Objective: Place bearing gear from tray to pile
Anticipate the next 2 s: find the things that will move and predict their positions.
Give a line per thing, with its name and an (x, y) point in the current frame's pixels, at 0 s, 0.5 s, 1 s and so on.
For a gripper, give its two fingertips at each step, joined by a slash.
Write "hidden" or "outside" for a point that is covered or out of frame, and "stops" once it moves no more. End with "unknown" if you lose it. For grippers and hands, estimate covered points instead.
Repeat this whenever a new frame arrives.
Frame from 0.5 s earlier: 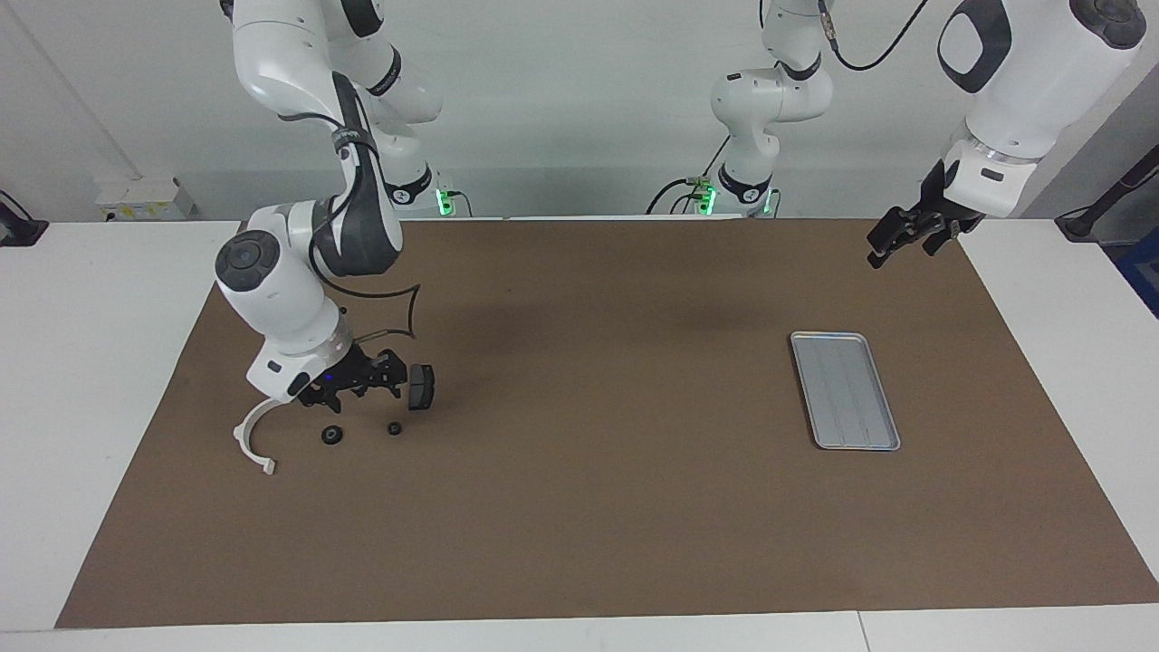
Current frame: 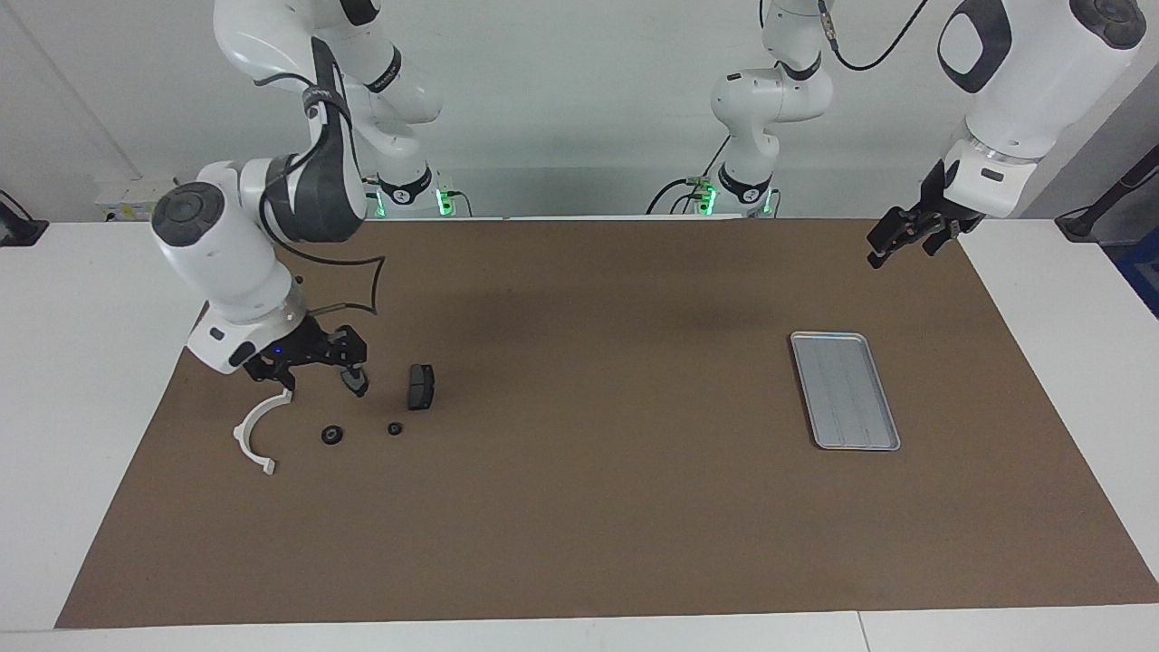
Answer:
robot's right gripper: (250, 353)/(313, 347) (219, 276)/(286, 273) (240, 261)/(308, 259) (276, 245)/(345, 239) (234, 244)/(302, 242)

